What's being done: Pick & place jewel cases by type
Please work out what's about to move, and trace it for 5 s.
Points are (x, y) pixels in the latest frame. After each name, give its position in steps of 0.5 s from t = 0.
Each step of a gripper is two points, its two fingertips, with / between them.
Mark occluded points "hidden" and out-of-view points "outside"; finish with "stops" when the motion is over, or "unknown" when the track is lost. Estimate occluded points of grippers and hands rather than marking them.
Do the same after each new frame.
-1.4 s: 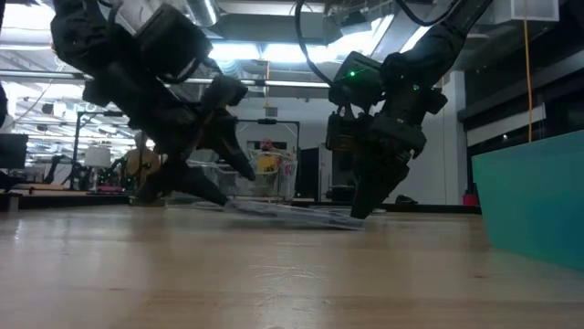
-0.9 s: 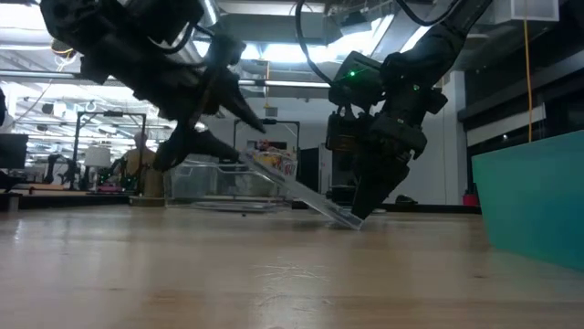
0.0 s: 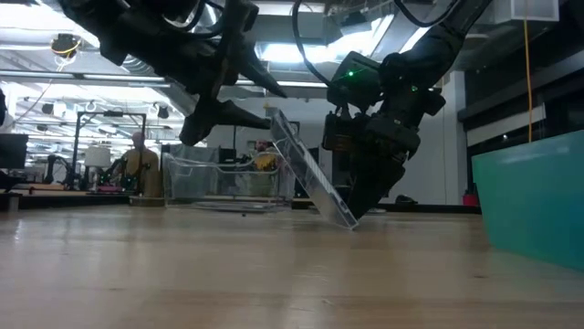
clear jewel case with black tray: (312, 170) (319, 169) (326, 167) (332, 166) (332, 165) (319, 168) (302, 177) (291, 184) (286, 184) (259, 171) (227, 163)
robot's left gripper: (270, 131)/(284, 102) (277, 128)/(291, 101) (318, 139)/(332, 110) (310, 132)/(325, 102) (310, 117)/(324, 85) (287, 130)/(304, 102) (258, 158)/(279, 136) (239, 171)/(259, 155) (251, 163)/(260, 156) (234, 150)/(240, 145) (227, 109)/(231, 106)
robot's right gripper: (346, 227)/(346, 227) (346, 227)/(346, 227) (346, 227)/(346, 227) (347, 227)/(346, 228) (346, 227)/(346, 227) (346, 227)/(345, 227) (345, 226)/(345, 227) (345, 226)/(345, 227) (345, 226)/(345, 227) (353, 218)/(353, 218) (343, 149)/(343, 149)

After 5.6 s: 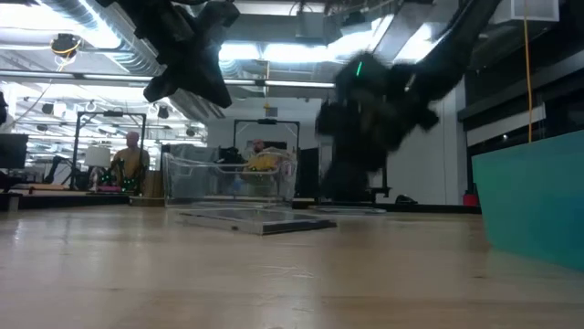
clear jewel case with black tray: (255, 220) (254, 221) (254, 221) (254, 221) (254, 221) (263, 222) (270, 205) (276, 175) (271, 175) (270, 179) (274, 153)
robot's left gripper: (228, 107)/(228, 106) (203, 121)/(205, 119) (182, 165)/(193, 155) (183, 182)/(198, 167) (188, 209)/(203, 195) (211, 224)/(226, 206) (221, 206)/(236, 183) (246, 138)/(255, 107) (252, 148)/(264, 118) (250, 156)/(258, 141) (247, 154)/(249, 151)
robot's right gripper: (313, 190)/(313, 191) (313, 189)/(313, 189) (346, 203)/(346, 203) (351, 214)/(351, 214) (335, 234)/(336, 234) (336, 234)/(336, 235) (335, 234)/(335, 234) (333, 233)/(333, 234) (333, 234)/(333, 234) (334, 234)/(334, 235) (346, 240)/(346, 241)

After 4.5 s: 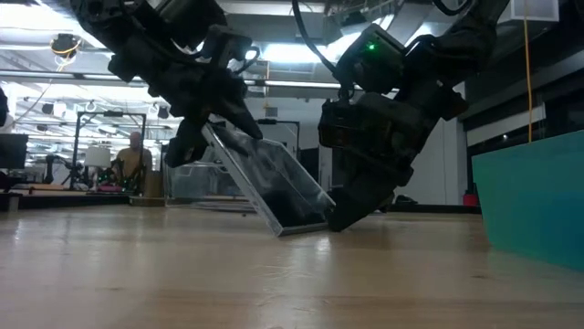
clear jewel case with black tray: (270, 179) (274, 153) (279, 127) (281, 72) (269, 23) hidden hidden hidden hidden hidden hidden
robot's left gripper: (250, 156)/(258, 141) (247, 154)/(249, 151) (250, 142)/(252, 139) (255, 58)/(256, 55) (239, 9)/(239, 6) outside outside outside outside outside outside
robot's right gripper: (334, 234)/(334, 235) (346, 240)/(346, 241) (375, 213)/(375, 214) (360, 165)/(360, 166) (353, 108)/(353, 108) (371, 49)/(371, 50) (379, 1)/(379, 1) outside outside outside outside

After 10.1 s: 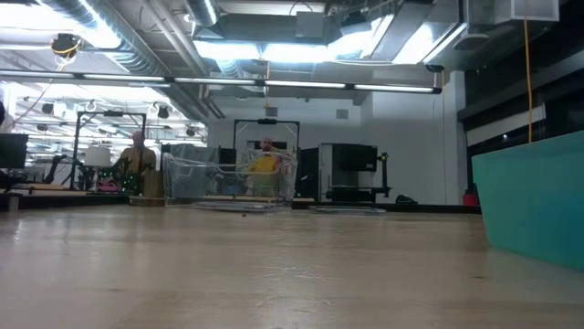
clear jewel case with black tray: hidden hidden hidden hidden hidden (239, 130) (242, 148) (244, 166) (245, 169) (244, 173) (240, 178)
robot's left gripper: outside outside outside (230, 54)/(232, 52) (224, 91)/(226, 90) (231, 114)/(232, 112) (234, 134)/(236, 132) (234, 152)/(236, 151) (236, 156)/(239, 154) (232, 160)/(240, 154) (222, 166)/(238, 155)

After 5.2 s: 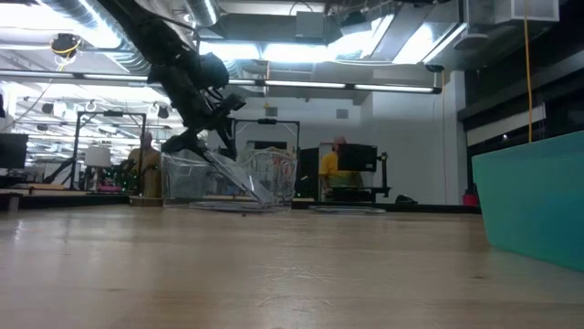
clear jewel case with black tray: (240, 178) (232, 201) stops
clear slim case with rounded corners: (348, 210) (348, 210) (348, 210) (348, 210) (348, 210) (349, 210) (345, 215) (341, 219) (335, 221) (328, 222) (323, 222)
robot's left gripper: (220, 166)/(235, 155) (204, 145)/(219, 139) (224, 84)/(238, 74) (230, 13)/outside (230, 5)/outside (230, 5)/outside (230, 5)/outside (231, 6)/outside (232, 9)/outside (232, 3)/outside (223, 1)/outside
robot's right gripper: outside outside (369, 76)/(369, 76) (339, 160)/(340, 160) (333, 190)/(333, 190) (344, 210)/(344, 210) (350, 221)/(350, 221) (347, 230)/(347, 230) (311, 217)/(311, 218) (273, 117)/(273, 117) (362, 67)/(362, 67)

